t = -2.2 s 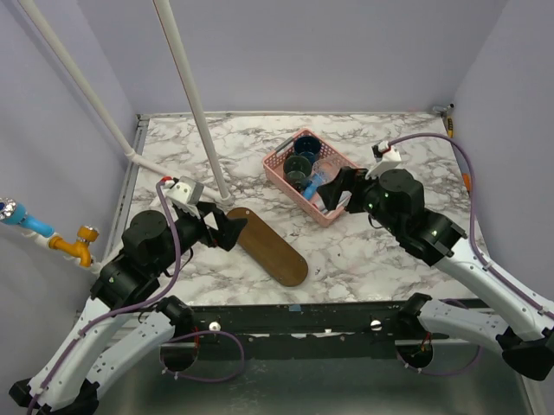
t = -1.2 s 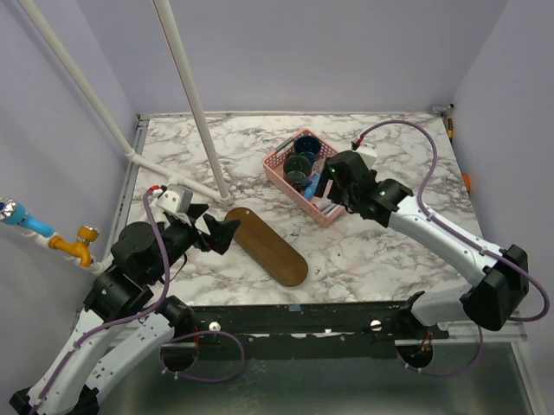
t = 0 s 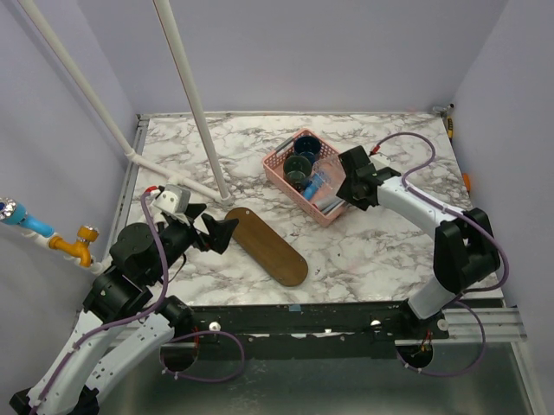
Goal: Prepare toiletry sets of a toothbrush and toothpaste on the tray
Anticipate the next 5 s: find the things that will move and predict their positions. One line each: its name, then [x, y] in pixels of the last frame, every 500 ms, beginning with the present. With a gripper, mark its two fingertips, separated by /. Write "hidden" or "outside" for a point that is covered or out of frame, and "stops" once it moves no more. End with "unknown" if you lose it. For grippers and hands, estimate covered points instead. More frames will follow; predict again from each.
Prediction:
clear square holder: [329, 170] [328, 171] [327, 171] [320, 168] [316, 166] stops
robot's left gripper: [207, 205]/[237, 218] [206, 204]/[237, 217] [207, 204]/[237, 217] [207, 204]/[238, 217] [208, 204]/[238, 217] [209, 204]/[239, 216] [209, 204]/[239, 216] [208, 205]/[239, 216] [216, 214]/[245, 219] [217, 232]/[246, 231] [216, 233]/[244, 233]
robot's right gripper: [344, 196]/[357, 203] [351, 198]/[354, 199] [355, 191]/[357, 191] [351, 180]/[353, 180] [346, 174]/[348, 174] [342, 172]/[355, 171] [350, 176]/[367, 177] [337, 211]/[353, 214] [300, 238]/[315, 238] [273, 227]/[289, 225] [259, 222]/[276, 220]

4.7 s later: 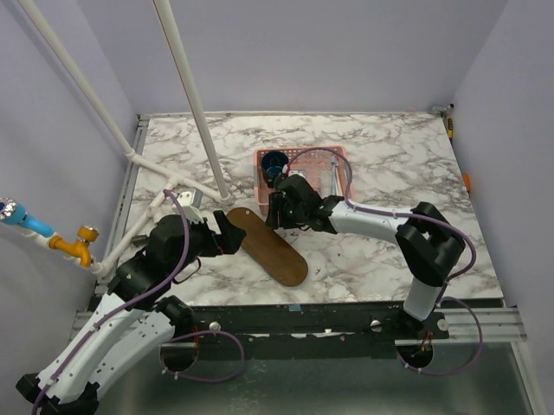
oval wooden tray: [267, 246] [266, 247] [262, 252] [255, 261] [255, 261] [255, 261] [255, 261] [255, 261] [255, 261] [256, 257] [258, 249]
robot's left gripper: [217, 232]/[244, 231] [216, 236]/[244, 236] [215, 237]/[242, 237] [214, 238]/[242, 238] [217, 236]/[245, 234] [213, 223]/[237, 214] [218, 214]/[224, 210] [223, 208]/[223, 208] [224, 211]/[224, 211] [223, 220]/[223, 220] [225, 221]/[225, 221]
robot's right gripper: [266, 224]/[282, 223] [253, 225]/[270, 222] [244, 239]/[259, 232] [248, 253]/[261, 242] [274, 246]/[292, 238] [293, 265]/[304, 262] [276, 296]/[276, 296] [253, 300]/[253, 300] [253, 299]/[253, 299] [262, 292]/[262, 292] [285, 281]/[285, 281]

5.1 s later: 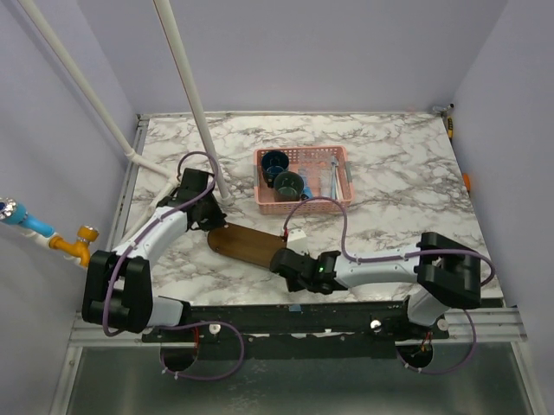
oval wooden tray: [258, 248] [258, 247] [258, 247] [259, 247] [267, 248] [276, 248] [276, 248] [276, 248] [276, 248] [276, 249] [278, 254]
robot's left gripper: [225, 221]/[225, 221] [212, 222]/[213, 221] [202, 227]/[203, 226] [202, 234]/[202, 234] [214, 241]/[214, 240] [226, 242]/[226, 242] [224, 235]/[226, 234] [215, 226]/[223, 224] [210, 228]/[223, 227] [200, 231]/[221, 236] [201, 231]/[224, 238]
robot's right gripper: [290, 279]/[290, 279] [312, 265]/[312, 265] [318, 258]/[318, 258] [319, 257]/[319, 257] [324, 257]/[324, 257] [331, 254]/[331, 254] [313, 246]/[313, 246] [260, 235]/[260, 235] [225, 221]/[225, 221] [226, 216]/[226, 216] [230, 225]/[230, 225]

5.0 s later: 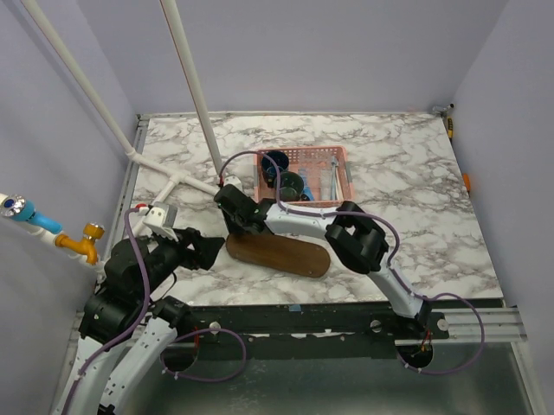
oval wooden tray: [278, 254] [285, 262] [290, 265] [290, 265] [290, 265] [291, 265] [294, 264] [298, 262] stops
robot's left gripper: [201, 231]/[224, 238] [202, 230]/[224, 236] [210, 234]/[231, 235] [217, 248]/[237, 242] [223, 257]/[242, 247] [233, 258]/[251, 249] [242, 259]/[257, 251] [247, 251]/[263, 244] [246, 238]/[262, 232] [234, 215]/[255, 214] [222, 215]/[245, 218]
robot's right gripper: [230, 226]/[230, 226] [235, 246]/[235, 246] [249, 228]/[249, 228] [295, 254]/[295, 253] [311, 280]/[312, 280] [313, 290]/[313, 290] [315, 287]/[315, 287] [319, 282]/[320, 282] [307, 265]/[316, 263] [298, 221]/[309, 218] [295, 175]/[310, 172]

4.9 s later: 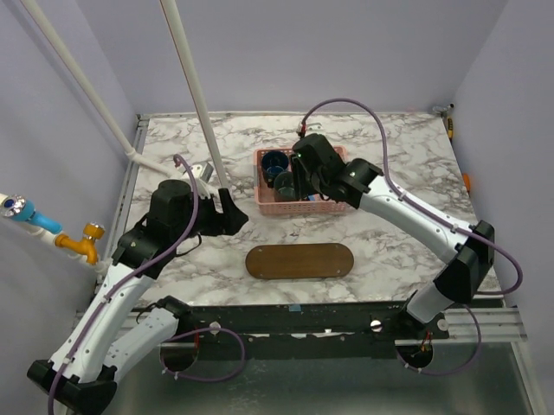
clear square holder: hidden [315, 167] [315, 167] [315, 167] [315, 167] [315, 167] [317, 161] [321, 152] [317, 170] [306, 205] [300, 234]
robot's left gripper: [224, 215]/[247, 217] [218, 224]/[243, 229] [214, 223]/[242, 228] [213, 222]/[241, 228] [213, 222]/[241, 228] [213, 222]/[242, 228] [213, 222]/[241, 228] [212, 222]/[241, 227] [211, 222]/[240, 227] stops
robot's right gripper: [296, 184]/[310, 181] [301, 155]/[318, 155] [306, 151]/[322, 152] [307, 159]/[321, 160] [309, 162]/[320, 162] [314, 164]/[316, 164] [315, 160]/[316, 160] [321, 144]/[321, 144] [323, 163]/[323, 163] [311, 201]/[311, 201] [302, 230]/[302, 230]

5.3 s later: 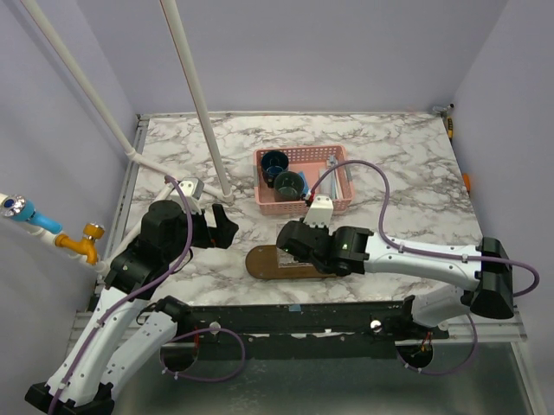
robot's right gripper: [298, 245]/[299, 245] [305, 255]/[305, 255] [303, 255]/[303, 255] [303, 255]/[303, 255] [302, 255]/[305, 255] [299, 254]/[307, 254] [292, 235]/[302, 235] [297, 199]/[308, 199] [284, 182]/[294, 181] [270, 185]/[280, 184] [270, 189]/[279, 187]

